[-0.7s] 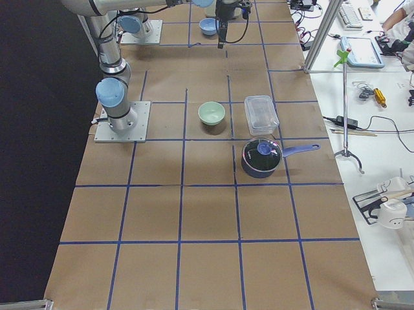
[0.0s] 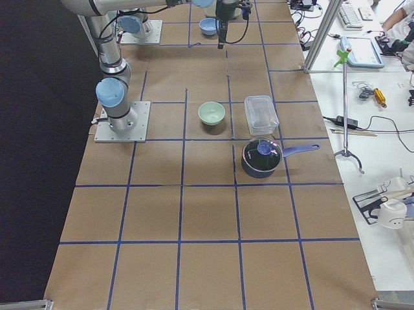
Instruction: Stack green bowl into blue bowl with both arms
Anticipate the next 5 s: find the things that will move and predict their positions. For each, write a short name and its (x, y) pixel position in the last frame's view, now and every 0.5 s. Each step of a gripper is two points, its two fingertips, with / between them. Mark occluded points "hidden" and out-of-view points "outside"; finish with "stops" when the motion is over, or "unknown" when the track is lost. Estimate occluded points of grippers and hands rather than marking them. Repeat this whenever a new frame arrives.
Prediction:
blue bowl: (209, 26) (209, 26) (209, 26) (209, 26) hidden hidden hidden (212, 26) (219, 25) hidden hidden
left gripper: (220, 48)/(221, 45) (219, 50)/(220, 46) (217, 55)/(218, 51) (212, 72)/(213, 67) (209, 89)/(210, 84) (208, 106)/(208, 101) (210, 117)/(210, 111) (212, 127)/(212, 121) (212, 127)/(212, 123) (215, 124)/(215, 120) (217, 121)/(217, 118)
right gripper: outside outside outside outside outside (211, 30)/(211, 27) (211, 31)/(211, 28) (212, 31)/(212, 29) (218, 30)/(218, 28) (221, 42)/(221, 40) (224, 54)/(224, 52)

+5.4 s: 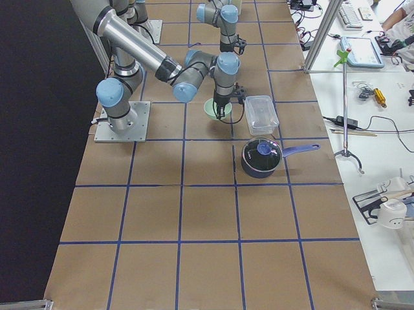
green bowl: (217, 108) (221, 92) (225, 76) (229, 59) (230, 50) (228, 50) (228, 54) (229, 60) stops
left gripper: (219, 119)/(219, 116) (223, 102)/(223, 100) (226, 86)/(226, 84) (229, 67)/(229, 64) (229, 56)/(229, 55) (226, 56)/(226, 54) (227, 60)/(227, 58) (228, 65)/(228, 63) (228, 60)/(228, 58) (228, 56)/(228, 52) (224, 55)/(225, 51)
right gripper: (226, 64)/(226, 62) outside outside outside outside outside outside (234, 40)/(234, 37) outside outside outside

